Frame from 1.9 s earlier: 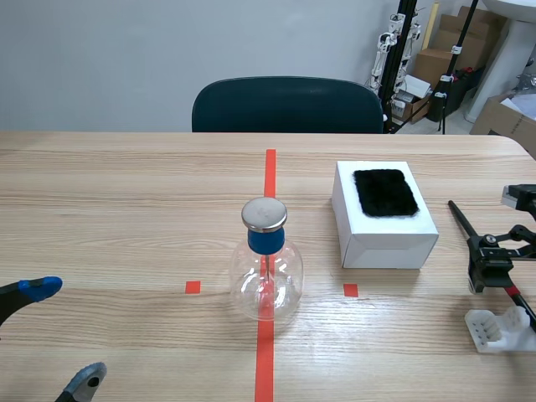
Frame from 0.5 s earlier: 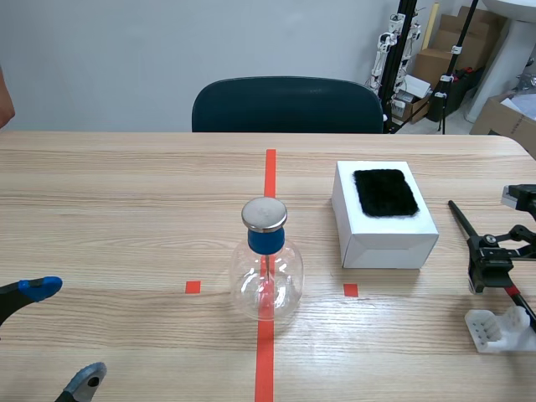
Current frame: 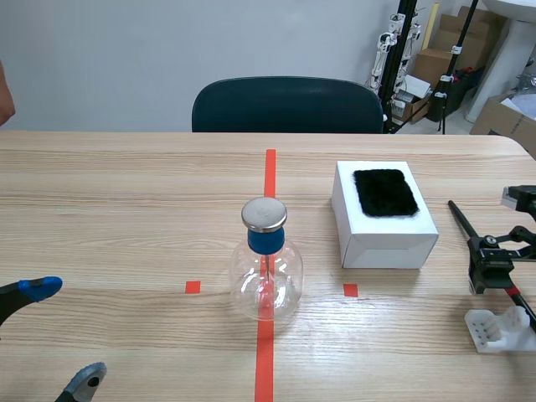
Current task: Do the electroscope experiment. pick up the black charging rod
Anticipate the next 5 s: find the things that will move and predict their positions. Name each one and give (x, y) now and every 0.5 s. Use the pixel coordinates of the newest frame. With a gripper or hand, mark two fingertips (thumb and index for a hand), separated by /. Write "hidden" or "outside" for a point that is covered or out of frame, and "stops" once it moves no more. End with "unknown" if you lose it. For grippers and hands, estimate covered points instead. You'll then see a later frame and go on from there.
black charging rod with red band: (500, 273) (500, 273) (501, 273) (503, 274) (504, 274) (504, 274) (504, 274) (507, 278) (509, 283) stops
human hand: outside outside outside outside (94, 96)/(105, 92) (58, 97)/(68, 93) (21, 98)/(31, 94) outside outside outside outside
robot's right gripper: (475, 284)/outside (483, 285)/outside (488, 279)/(528, 282) (499, 283)/(517, 284) (504, 287)/(513, 287) (503, 287)/(513, 288) (503, 287)/(513, 288) (494, 285)/(524, 287) (488, 283)/(530, 286) (486, 275)/(528, 277) (486, 275)/(529, 278)

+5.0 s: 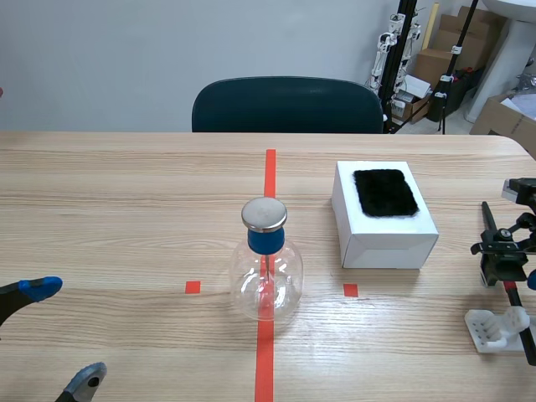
black charging rod with red band: (509, 283) (509, 283) (509, 283) (509, 283) (509, 283) (509, 282) (507, 279) (504, 274) (509, 220) (517, 134) (502, 61)
human hand: outside (0, 109)/(3, 106) (0, 109)/(3, 106) (0, 108)/(3, 105) (0, 107)/(3, 104) (0, 108)/(7, 102) (2, 109)/(10, 103) (3, 110)/(12, 104) (4, 111)/(14, 106) stops
robot's right gripper: (486, 275)/(529, 278) (473, 274)/outside (470, 274)/outside (470, 274)/outside (487, 274)/(526, 277) (499, 278)/(516, 279) (502, 276)/(512, 277) (502, 275)/(511, 276) (503, 256)/(512, 256) outside outside

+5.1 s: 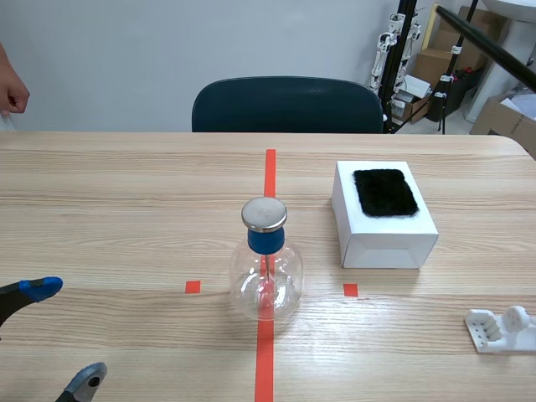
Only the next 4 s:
black charging rod with red band: (492, 51) (419, 87) (384, 152) (384, 207) (379, 203) stops
robot's right gripper: outside (533, 147)/outside (526, 211)/outside (513, 240)/(524, 225) (508, 234)/(519, 219) stops

